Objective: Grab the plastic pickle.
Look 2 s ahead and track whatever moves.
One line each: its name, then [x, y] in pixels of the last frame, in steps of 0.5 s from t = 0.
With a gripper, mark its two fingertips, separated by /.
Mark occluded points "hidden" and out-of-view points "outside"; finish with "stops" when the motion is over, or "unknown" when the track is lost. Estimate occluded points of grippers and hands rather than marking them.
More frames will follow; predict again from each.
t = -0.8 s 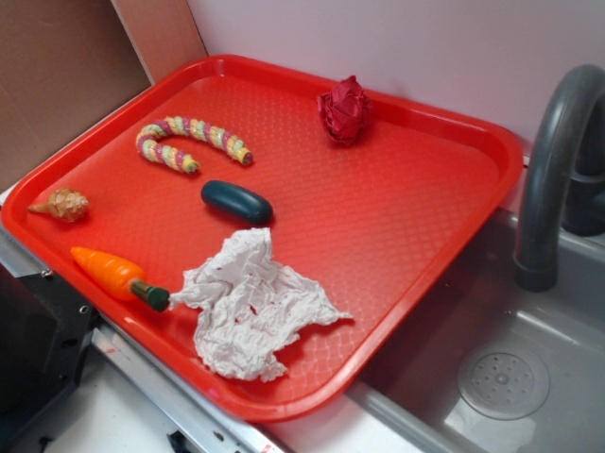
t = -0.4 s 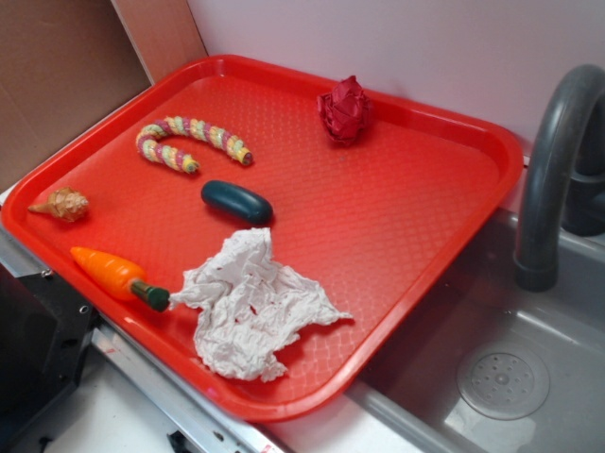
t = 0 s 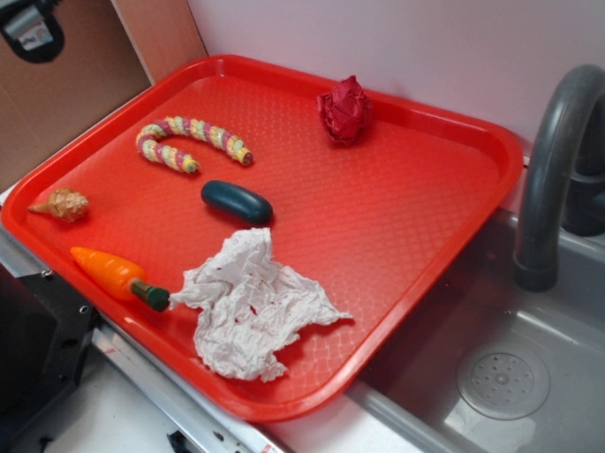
robot's right gripper: outside/[60, 31] [160, 36]/[139, 100] [220, 126]/[185, 183] [253, 174]/[218, 225] [253, 186]/[232, 222]

